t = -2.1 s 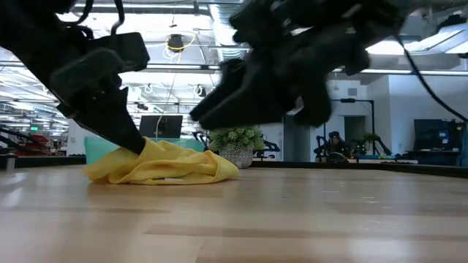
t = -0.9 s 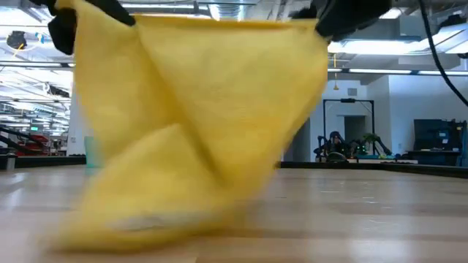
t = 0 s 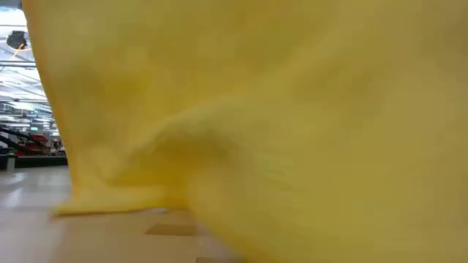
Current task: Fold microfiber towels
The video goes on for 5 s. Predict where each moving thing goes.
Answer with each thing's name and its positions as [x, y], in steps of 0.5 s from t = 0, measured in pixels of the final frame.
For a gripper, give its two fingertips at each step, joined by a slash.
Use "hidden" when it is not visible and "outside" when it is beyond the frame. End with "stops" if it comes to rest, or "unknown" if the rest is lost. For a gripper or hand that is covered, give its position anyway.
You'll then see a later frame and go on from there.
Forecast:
yellow microfiber towel: [263, 106] [238, 162] [241, 183] [243, 184] [243, 184] [243, 184] [243, 185] [257, 167] [272, 155] [274, 170] [275, 172]
robot's left gripper: outside [183, 114]/[183, 114] [198, 153]/[199, 157] [167, 135]/[167, 144] [141, 157]/[132, 161] [90, 183]/[40, 201] [89, 197]/[74, 205] [28, 172]/[28, 172] [158, 112]/[158, 112] [174, 143]/[174, 143] [178, 156]/[178, 156]
robot's right gripper: outside [338, 100]/[337, 101] [319, 170]/[319, 168] [312, 141]/[313, 139] [402, 147]/[375, 147] [450, 206]/[407, 197] [436, 207]/[413, 202] outside [377, 130]/[376, 131] [351, 150]/[351, 150] [349, 168]/[349, 168]

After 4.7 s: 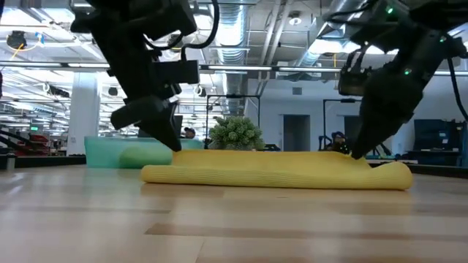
yellow microfiber towel: [276, 170] [275, 173] [266, 172] [268, 173] [269, 174] [271, 175] [276, 175] [280, 175] [284, 176] [283, 177] [296, 179]
robot's left gripper: [178, 150]/[178, 150] [178, 156]/[178, 156] [169, 160]/[169, 160] [176, 161]/[176, 163] [181, 157]/[183, 160] [184, 159]/[185, 161] [183, 178]/[183, 180] [196, 149]/[197, 151] [203, 182]/[202, 184] [208, 159]/[208, 161] [210, 163]/[210, 165]
robot's right gripper: [354, 156]/[354, 156] [348, 171]/[348, 171] [339, 163]/[339, 163] [331, 158]/[335, 158] [328, 160]/[330, 161] [337, 161]/[338, 162] [330, 178]/[331, 178] [329, 152]/[330, 152] [359, 184]/[359, 184] [349, 149]/[349, 149] [383, 183]/[383, 183]

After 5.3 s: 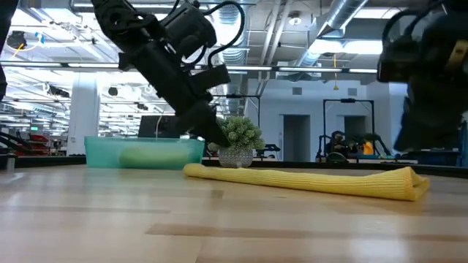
yellow microfiber towel: [311, 180] [329, 180] [347, 186] [352, 188] [358, 193] [358, 194] [355, 192] [356, 192] [366, 177] [371, 155] [349, 159]
robot's left gripper: [228, 145]/[228, 147] [217, 170]/[217, 173] [243, 160]/[243, 162] [317, 177]/[317, 179] [323, 170]/[322, 171] [323, 217]/[322, 221] [330, 148]/[332, 147] [306, 162]/[307, 162] [293, 201]/[293, 203] [282, 193]/[282, 195] [243, 146]/[243, 149]
robot's right gripper: [396, 148]/[396, 149] [388, 188]/[387, 188] [359, 133]/[356, 136] [362, 172]/[346, 175] [397, 152]/[387, 155] [399, 151]/[387, 153] [413, 220]/[364, 206] [397, 223]/[374, 215] outside [440, 68]/[437, 70] [325, 118]/[325, 119]

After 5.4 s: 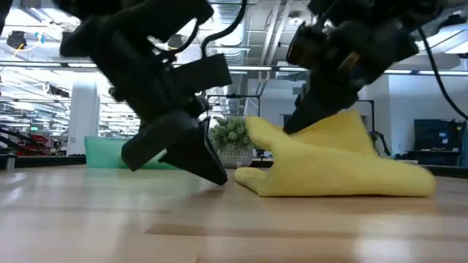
yellow microfiber towel: [331, 162] [331, 166] [332, 169] [330, 171] [322, 172] [317, 178] [310, 174] [303, 169] [302, 172] [303, 178] [303, 178]
robot's left gripper: [225, 178]/[225, 181] [246, 173]/[246, 175] [262, 174]/[261, 175] [280, 137]/[280, 136] [274, 156]/[275, 156] [264, 160]/[264, 160] [257, 157]/[260, 158] [235, 165]/[237, 167] [226, 162]/[227, 163] [216, 169]/[218, 171] [211, 170]/[212, 171]
robot's right gripper: [287, 130]/[287, 131] [279, 161]/[279, 161] [279, 163]/[279, 163] [278, 161]/[278, 161] [273, 157]/[273, 158] [269, 151]/[270, 155] [301, 135]/[300, 141] [302, 168]/[302, 169] [292, 133]/[290, 136] [296, 151]/[299, 153] [271, 127]/[269, 136]

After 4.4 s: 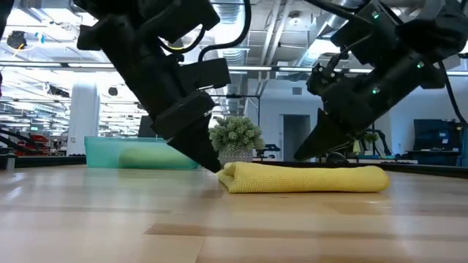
robot's left gripper: [216, 169]/[218, 170] [221, 161]/[223, 162] [211, 174]/[213, 175] [213, 175]/[215, 177] stops
robot's right gripper: [295, 157]/[297, 158] [293, 135]/[288, 143] [231, 153]/[233, 154] [230, 159]/[230, 159] [232, 171]/[232, 171] [227, 145]/[227, 145] [228, 166]/[228, 164] [229, 166]/[229, 165] [218, 153]/[218, 153] [228, 163]/[228, 163] [235, 147]/[235, 147]

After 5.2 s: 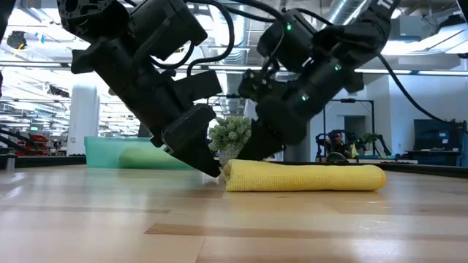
yellow microfiber towel: [303, 177] [302, 177] [302, 177] [307, 169] [309, 168] [310, 172] [311, 177] [313, 177] [309, 178] [314, 178] [314, 178]
robot's left gripper: [216, 174]/[218, 175] [226, 160]/[229, 161] [242, 156]/[244, 158] [247, 135]/[250, 136] [255, 174]/[258, 176] [267, 154]/[270, 155] [276, 183]/[279, 184] [275, 189]/[277, 191] [289, 141]/[292, 141] [240, 162]/[243, 164] [264, 158]/[267, 159]
robot's right gripper: [233, 166]/[233, 166] [251, 155]/[254, 154] [314, 168]/[314, 169] [322, 142]/[322, 142] [325, 161]/[323, 162] [321, 135]/[323, 136] [328, 177]/[329, 178] [331, 156]/[332, 155] [325, 131]/[323, 133] [321, 163]/[322, 162] [327, 123]/[320, 126]

